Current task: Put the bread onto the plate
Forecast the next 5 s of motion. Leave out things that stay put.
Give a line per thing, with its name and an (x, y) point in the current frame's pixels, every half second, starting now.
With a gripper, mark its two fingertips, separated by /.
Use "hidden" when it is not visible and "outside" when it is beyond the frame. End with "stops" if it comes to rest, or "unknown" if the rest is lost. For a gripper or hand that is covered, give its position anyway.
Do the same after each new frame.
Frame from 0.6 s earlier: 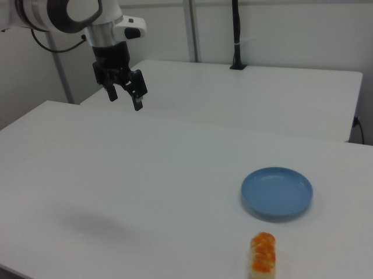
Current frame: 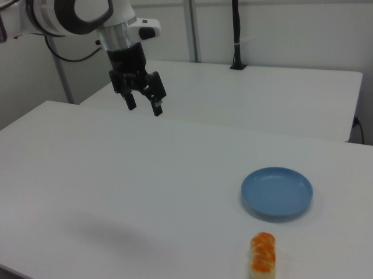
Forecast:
orange-topped bread roll: (263, 256) (263, 256) (263, 256) (263, 255) (263, 249) (263, 244) (264, 234) (270, 210) (276, 187) stops
gripper: (160, 114)/(136, 110) (204, 144)/(170, 142) (258, 207)/(220, 204) (285, 246)/(247, 240) (279, 254)/(243, 244) (274, 259)/(251, 253) (270, 226)/(258, 222) (269, 189)/(259, 184) (285, 190)/(270, 183) (294, 175)/(267, 163) (245, 143)/(221, 127)

